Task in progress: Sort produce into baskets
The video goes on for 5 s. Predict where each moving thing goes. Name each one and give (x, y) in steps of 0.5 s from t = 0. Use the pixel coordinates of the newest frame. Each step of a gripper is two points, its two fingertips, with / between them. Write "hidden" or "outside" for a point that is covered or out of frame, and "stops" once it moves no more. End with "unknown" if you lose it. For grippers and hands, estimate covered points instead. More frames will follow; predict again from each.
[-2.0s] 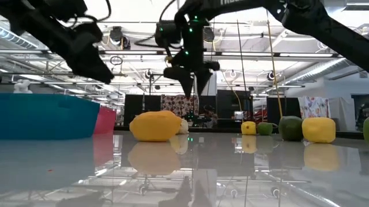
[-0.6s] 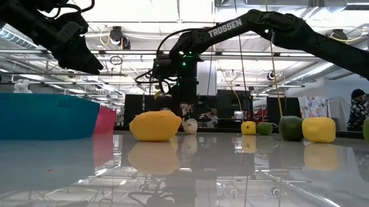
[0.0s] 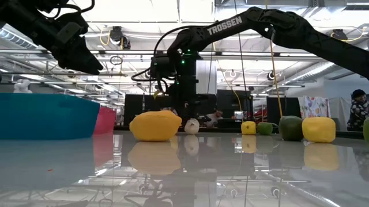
white garlic bulb: (192, 126) (193, 126) (187, 126) (187, 126) (188, 126) (188, 126) (187, 120) (142, 100) (105, 88) hidden hidden
robot's left gripper: (99, 74)/(102, 68) (98, 74)/(101, 69) (98, 74)/(102, 69) (98, 74)/(101, 69) (98, 74)/(101, 69) (98, 74)/(101, 69) (98, 74)/(101, 69) (98, 74)/(101, 69) (92, 74)/(100, 72) stops
robot's right gripper: (184, 130)/(188, 129) (185, 129)/(188, 129) (185, 120)/(189, 119) (181, 120)/(196, 118) (180, 127)/(197, 124) (182, 135)/(199, 131) (185, 129)/(192, 128) (134, 92)/(143, 95) (91, 87)/(101, 93) (88, 87)/(103, 96) (131, 82)/(145, 86)

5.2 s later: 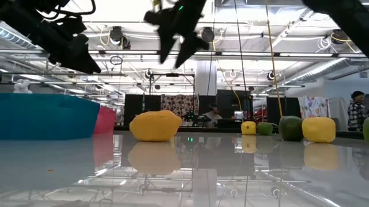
white garlic bulb: hidden hidden hidden hidden hidden hidden hidden (311, 72) (181, 66) (105, 84) hidden
robot's left gripper: (93, 73)/(101, 71) (111, 57)/(114, 49) (120, 55)/(121, 42) (123, 52)/(119, 39) (125, 53)/(121, 39) (125, 53)/(121, 39) (125, 53)/(121, 39) (125, 53)/(121, 39) (98, 55)/(105, 51) (81, 55)/(92, 53) (82, 51)/(93, 50)
robot's right gripper: (161, 64)/(174, 68) (222, 6)/(237, 19) outside outside outside outside outside outside/(354, 84) (153, 77)/(163, 77) (95, 83)/(103, 89) (84, 87)/(99, 94)

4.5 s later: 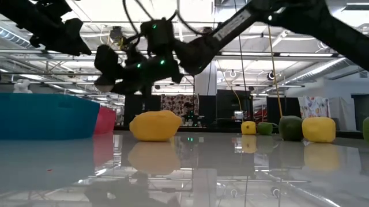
light green lime: hidden hidden hidden hidden hidden hidden hidden (148, 108) (93, 46) (67, 52) (50, 79)
robot's left gripper: (81, 55)/(92, 53) (82, 51)/(93, 50) (87, 55)/(96, 53) (109, 59)/(111, 49) (144, 76)/(133, 78) (165, 117)/(149, 122) (163, 133)/(148, 138) (158, 123)/(149, 126) (101, 46)/(92, 38) (57, 88)/(46, 83) (56, 94)/(45, 90)
robot's right gripper: (95, 83)/(103, 89) (84, 87)/(99, 94) (120, 75)/(136, 84) (193, 34)/(207, 34) (214, 2)/(227, 0) (219, 9)/(228, 6) (223, 8)/(232, 8) (219, 14)/(228, 12) (216, 16)/(225, 14) (212, 15)/(221, 13) (211, 14)/(221, 13)

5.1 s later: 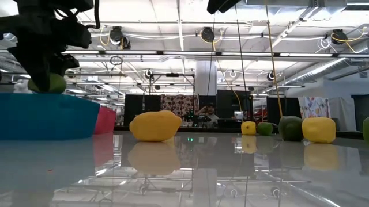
yellow lemon: (319, 130) (319, 130) (319, 130) (319, 130) (319, 130) (322, 130) (325, 131) (328, 131) stops
robot's left gripper: (56, 94)/(46, 90) (62, 93)/(48, 87) (79, 86)/(67, 77) (81, 77)/(65, 63) (84, 76)/(69, 62) (87, 77)/(72, 65) stops
robot's right gripper: (211, 14)/(221, 13) (211, 14)/(220, 13) (213, 16)/(223, 16) (240, 82)/(253, 76) (267, 101)/(279, 95) (270, 111)/(284, 111) (276, 126)/(291, 125) (269, 124)/(290, 120) (262, 118)/(289, 116) (270, 132)/(296, 126) (270, 125)/(299, 120)

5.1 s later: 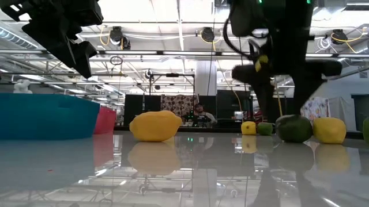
dark green lime: (294, 129) (294, 129) (293, 129) (292, 129) (291, 129) (208, 90) (106, 50) (58, 71) hidden hidden hidden
robot's left gripper: (88, 77)/(72, 66) (88, 77)/(73, 66) (88, 77)/(73, 66) (88, 77)/(73, 66) (88, 77)/(73, 66) (86, 78)/(71, 68) (81, 50)/(68, 43) (88, 46)/(77, 40) (96, 20)/(90, 13) (87, 41)/(87, 35) (99, 51)/(98, 45)
robot's right gripper: (267, 118)/(296, 113) (276, 110)/(310, 108) (274, 124)/(309, 121) (274, 132)/(307, 127) (276, 132)/(305, 126) (225, 94)/(253, 95) (91, 35)/(120, 55) (30, 60)/(68, 73) (36, 74)/(74, 80) (117, 63)/(142, 67) (203, 62)/(223, 64)

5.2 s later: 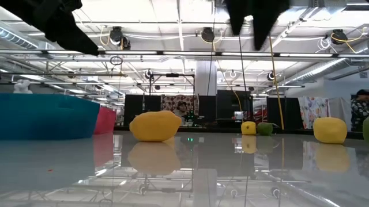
green lime: (367, 130) (367, 130) (367, 130) (367, 130) hidden (355, 96) (261, 60) (143, 33) (84, 46) (64, 64) (55, 75)
robot's left gripper: (99, 54)/(97, 49) (99, 54)/(97, 49) (98, 54)/(97, 49) (98, 54)/(97, 49) (98, 54)/(97, 49) (100, 52)/(99, 47) (101, 51)/(104, 38) (110, 21)/outside (112, 13)/outside (114, 9)/outside (115, 7)/outside
robot's right gripper: (239, 37)/(259, 51) (341, 55)/outside outside outside outside outside (255, 68)/(273, 70) (128, 40)/(145, 48) (66, 52)/(82, 62) (47, 50)/(65, 61) (42, 38)/(69, 53)

